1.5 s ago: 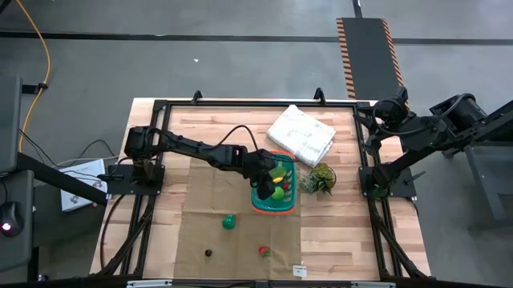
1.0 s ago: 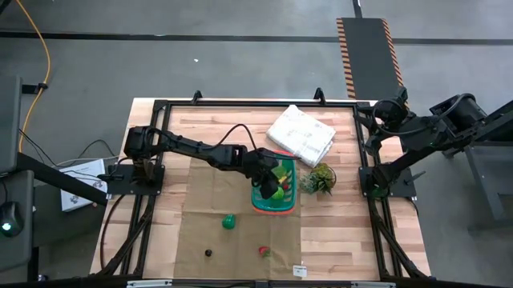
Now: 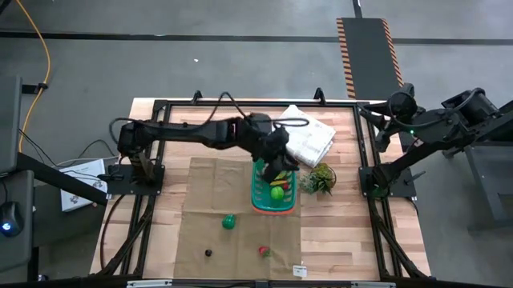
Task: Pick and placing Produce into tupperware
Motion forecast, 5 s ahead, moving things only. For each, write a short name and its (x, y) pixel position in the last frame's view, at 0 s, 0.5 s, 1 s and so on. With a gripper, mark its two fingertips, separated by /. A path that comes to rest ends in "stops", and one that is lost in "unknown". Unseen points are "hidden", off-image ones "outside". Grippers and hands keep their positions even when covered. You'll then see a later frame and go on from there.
robot's left gripper: (298, 165)/(298, 170) (295, 152)/(294, 157) (266, 136)/(264, 142) (202, 125)/(200, 131) (191, 152)/(189, 157) (183, 174)/(181, 176) (180, 178)/(177, 180) (188, 202)/(185, 204) (189, 229)/(188, 230) (192, 239)/(192, 242) (193, 244)/(193, 247)
robot's right gripper: (359, 114)/(362, 108) (363, 110)/(366, 105) (367, 113)/(369, 109) (368, 109)/(371, 105) (338, 147)/(340, 144) (306, 177)/(307, 176) (302, 204)/(303, 201) (308, 213)/(309, 210) stops

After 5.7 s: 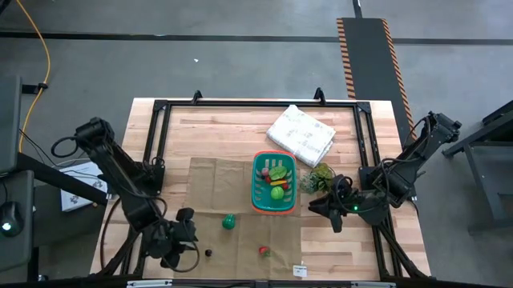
robot's left gripper: (198, 242)/(195, 250) (207, 244)/(203, 258) (208, 248)/(204, 261) (210, 251)/(206, 265) (209, 248)/(205, 259) stops

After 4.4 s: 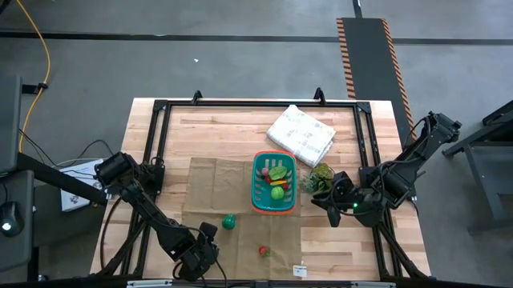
robot's left gripper: (212, 250)/(207, 261) (212, 251)/(207, 261) (210, 253)/(208, 259) (216, 259)/(214, 264) (232, 240)/(230, 244) (235, 236)/(235, 237) (226, 217)/(228, 227) (224, 218)/(234, 230) (222, 217)/(236, 225) (217, 219)/(236, 226) (220, 223)/(238, 229)
robot's right gripper: (311, 201)/(313, 198) (312, 201)/(313, 198) (312, 201)/(313, 197) (312, 200)/(314, 197) (313, 201)/(314, 198) (313, 203)/(314, 199) (312, 202)/(314, 199) (311, 198)/(313, 194) (325, 180)/(326, 176) (340, 177)/(340, 173) (342, 179)/(341, 174)

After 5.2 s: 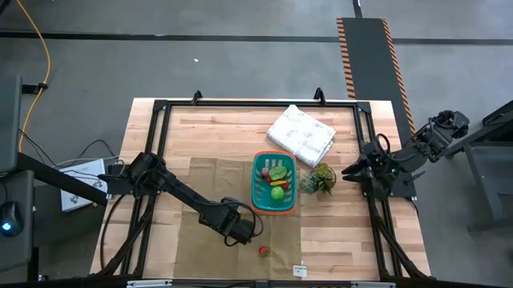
robot's left gripper: (221, 221)/(238, 227) (223, 219)/(238, 224) (225, 219)/(236, 224) (225, 220)/(236, 224) (225, 220)/(235, 224) (225, 220)/(235, 224) (225, 221)/(236, 226) (234, 218)/(244, 225) (251, 206)/(260, 214) (258, 186)/(266, 196) (263, 172)/(267, 183)
robot's right gripper: (342, 179)/(341, 174) (342, 178)/(341, 173) (342, 178)/(341, 173) (342, 178)/(341, 173) (342, 178)/(341, 173) (342, 178)/(341, 173) (342, 178)/(341, 173) (342, 178)/(341, 173) (342, 178)/(341, 173) (340, 171)/(340, 167) (336, 165)/(337, 161)

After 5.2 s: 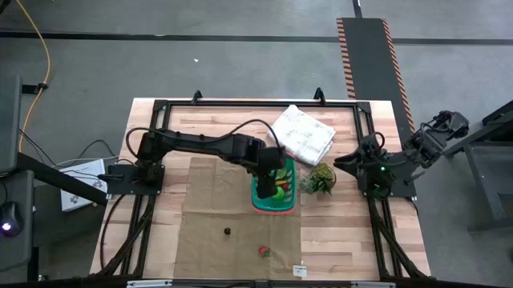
robot's left gripper: (269, 169)/(272, 180) (271, 169)/(272, 180) (268, 174)/(269, 185) (271, 175)/(272, 185) (272, 175)/(273, 186) (272, 176)/(273, 187) (272, 173)/(273, 187) (272, 173)/(272, 188) (266, 178)/(266, 191) (265, 171)/(265, 180) (247, 161)/(248, 169)
robot's right gripper: (334, 165)/(335, 161) (325, 168)/(326, 164) (322, 170)/(323, 167) (322, 170)/(323, 167) (322, 170)/(323, 167) (322, 170)/(323, 167) (322, 170)/(324, 167) (322, 170)/(324, 167) (334, 163)/(334, 160) (345, 165)/(344, 162) (350, 169)/(349, 165)

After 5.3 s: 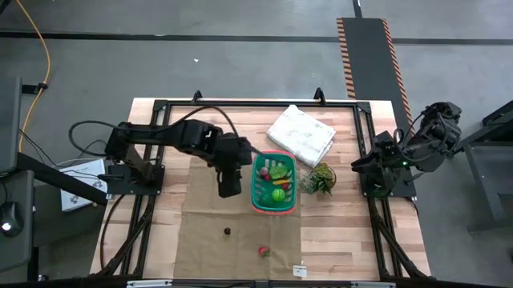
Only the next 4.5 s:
robot's left gripper: (240, 168)/(241, 176) (222, 164)/(224, 170) (217, 196)/(219, 200) (212, 220)/(215, 224) (214, 230)/(216, 235) (221, 225)/(222, 230) (224, 216)/(224, 225) (224, 218)/(223, 233) (225, 219)/(222, 233) (228, 225)/(225, 236)
robot's right gripper: (351, 170)/(351, 167) (353, 172)/(353, 168) (353, 171)/(353, 167) (353, 172)/(353, 169) (355, 176)/(354, 172) (352, 176)/(352, 172) (349, 179)/(348, 175) (345, 181)/(345, 176) (341, 180)/(341, 176) (339, 180)/(339, 176)

